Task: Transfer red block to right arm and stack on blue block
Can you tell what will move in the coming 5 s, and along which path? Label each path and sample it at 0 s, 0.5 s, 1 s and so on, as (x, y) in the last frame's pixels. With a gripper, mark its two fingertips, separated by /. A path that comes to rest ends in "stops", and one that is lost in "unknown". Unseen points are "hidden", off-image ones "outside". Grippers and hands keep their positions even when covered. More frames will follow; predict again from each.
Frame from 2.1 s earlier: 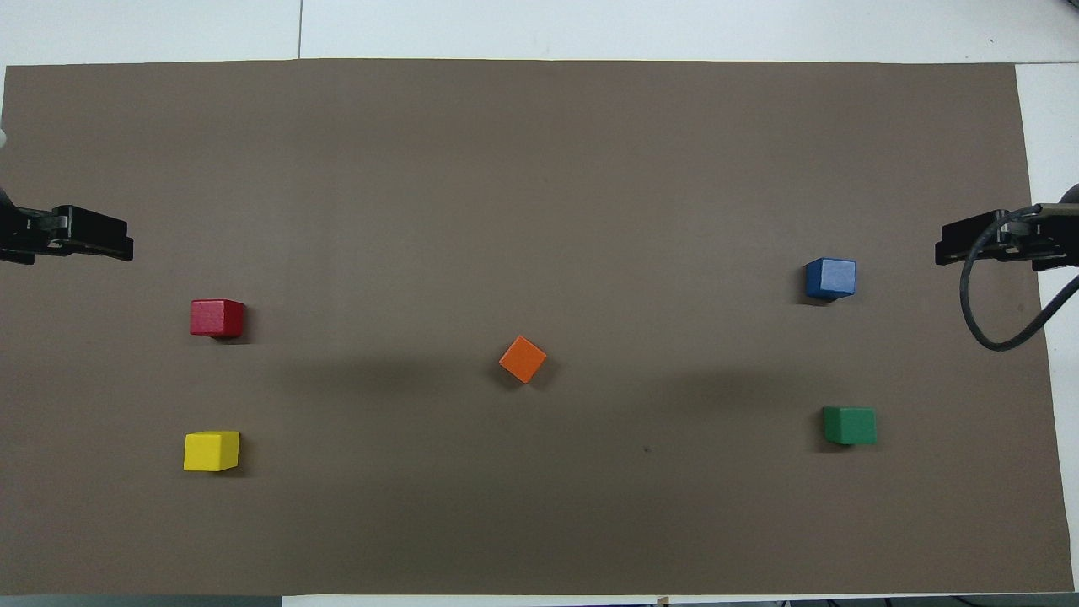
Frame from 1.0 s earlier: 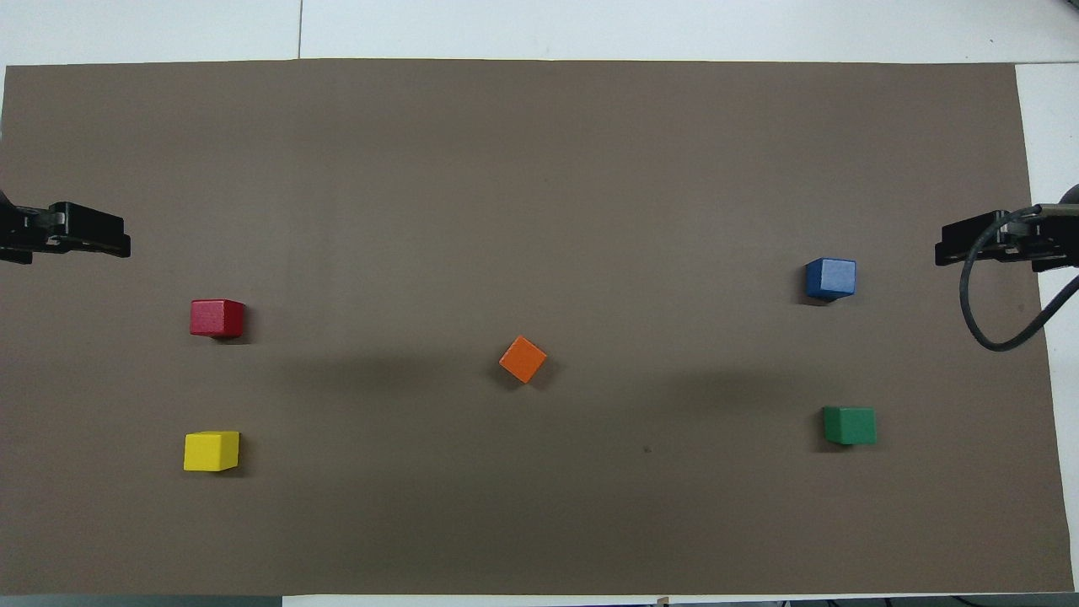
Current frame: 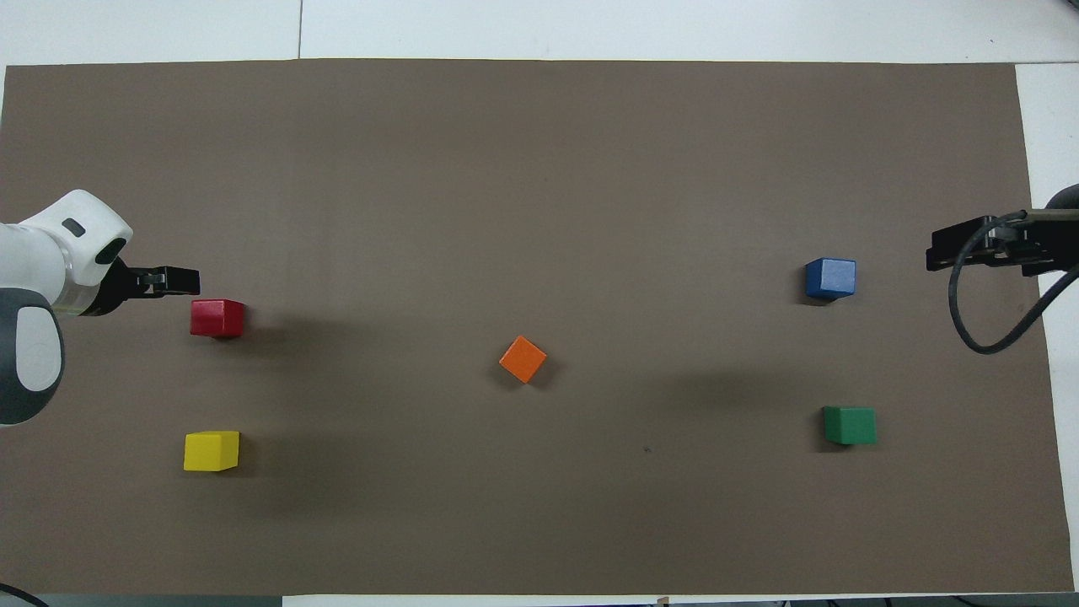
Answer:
red block: (216, 317) (216, 317) (216, 317) (216, 317) (217, 317) (238, 290) (277, 312) (339, 321) (444, 310) (517, 312) (577, 332)
robot's left gripper: (191, 283)/(122, 288) (216, 298)/(153, 307) (230, 307)/(169, 315) (237, 312)/(183, 319) (232, 313)/(197, 318) (252, 276)/(221, 296) (291, 286)/(268, 323) (344, 297)/(325, 345) (467, 283)/(464, 331) (521, 284)/(527, 334) (571, 302)/(584, 351)
robot's right gripper: (1025, 265)/(935, 260) (991, 274)/(906, 268) (918, 284)/(850, 275) (847, 290)/(812, 279) (820, 290)/(796, 276) (794, 290)/(803, 280) (745, 299)/(780, 293) (694, 303)/(747, 294) (640, 333)/(692, 325) (615, 350)/(664, 339) (603, 349)/(647, 338)

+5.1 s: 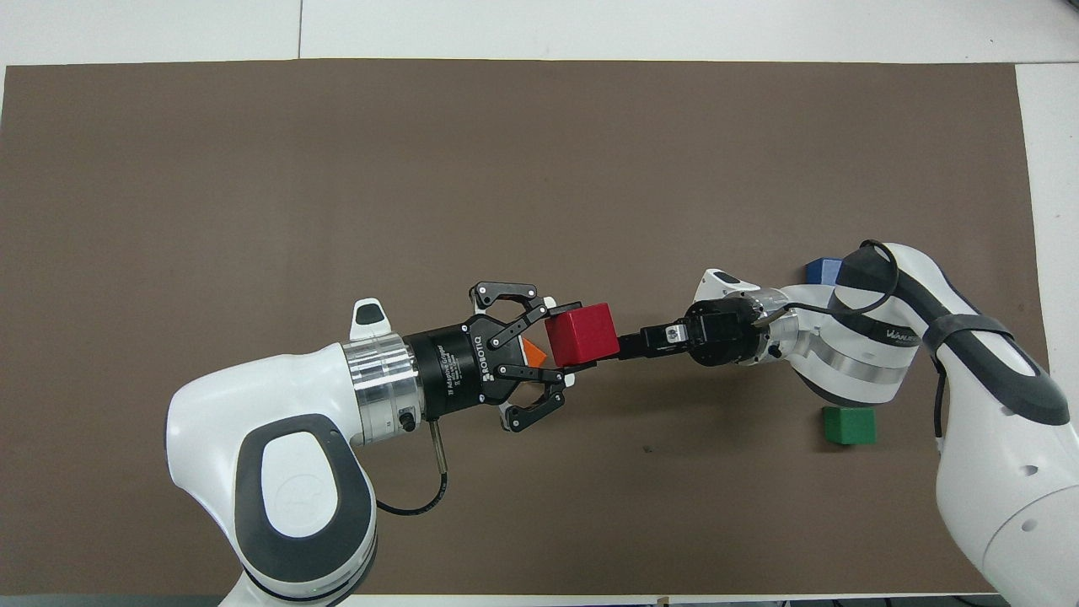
red block: (583, 334) (592, 347) (590, 349) (587, 349) (586, 349) (585, 345) (581, 333) (583, 311) (605, 296) (749, 283) (879, 273)
robot's left gripper: (576, 305)/(589, 354) (588, 320)/(601, 368) (588, 321)/(601, 369) (581, 322)/(595, 369) (581, 321)/(594, 368) (571, 308)/(592, 386) (539, 291)/(564, 370) (431, 320)/(447, 396) (318, 282)/(317, 354) (249, 255)/(196, 295) (213, 271)/(134, 283)
robot's right gripper: (599, 349)/(643, 337) (574, 351)/(614, 339) (569, 350)/(609, 338) (569, 346)/(593, 339) (569, 346)/(592, 339) (568, 342)/(590, 336) (567, 332)/(587, 326) (563, 308)/(574, 302) (617, 295)/(608, 288) (767, 275)/(744, 268) (930, 268)/(886, 262)

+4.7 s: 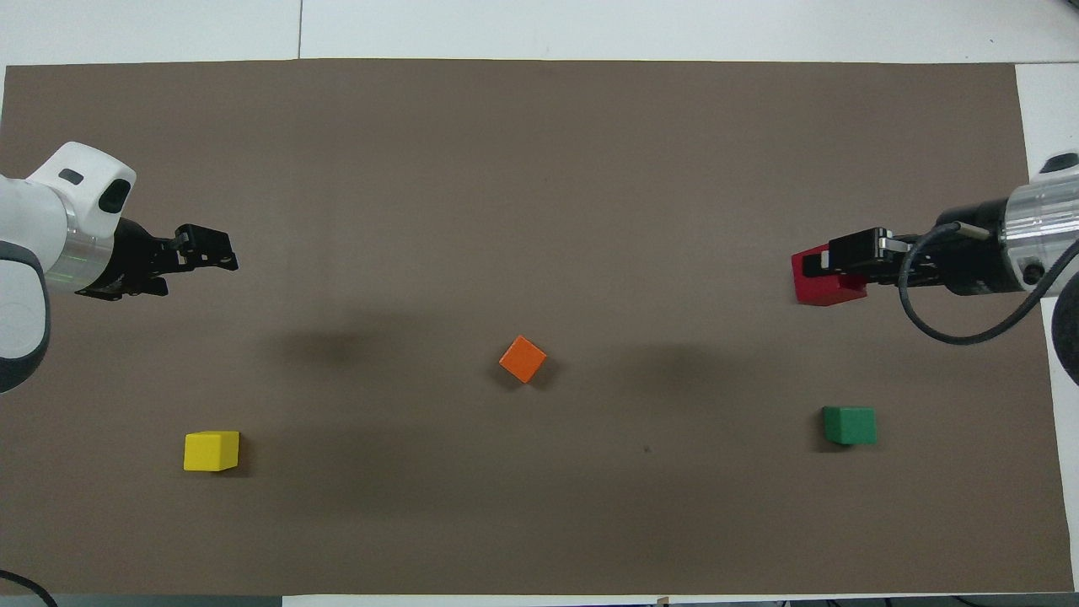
red block: (828, 275) (911, 271) (892, 265) (878, 266) (864, 266) (862, 265) (855, 263) stops
robot's left gripper: (229, 260)/(164, 284) (186, 279)/(101, 286) (165, 294)/(76, 301) (156, 307)/(64, 316) (159, 303)/(69, 312) (158, 286)/(66, 293) (151, 270)/(56, 277) (146, 263)/(52, 272) stops
robot's right gripper: (844, 274)/(812, 266) (932, 266)/(887, 262) (895, 256)/(854, 253) (892, 262)/(853, 258) (882, 262)/(845, 257) (880, 258)/(842, 253) (873, 257)/(837, 252) (868, 261)/(831, 256) (865, 262)/(829, 258) (865, 262)/(829, 258) (877, 266)/(821, 259)

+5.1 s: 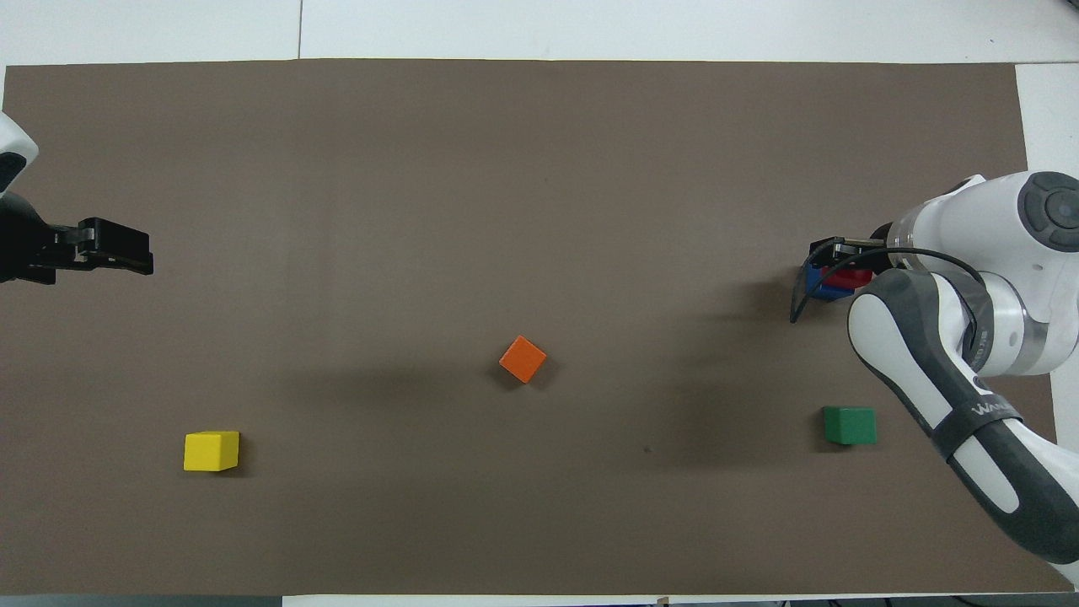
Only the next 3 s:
robot's right gripper: (878, 267)/(820, 259) (900, 257)/(834, 248) (957, 260)/(877, 251) (1023, 273)/(932, 270) (1051, 272)/(959, 275) (1044, 274)/(952, 276) (1034, 271)/(943, 273)

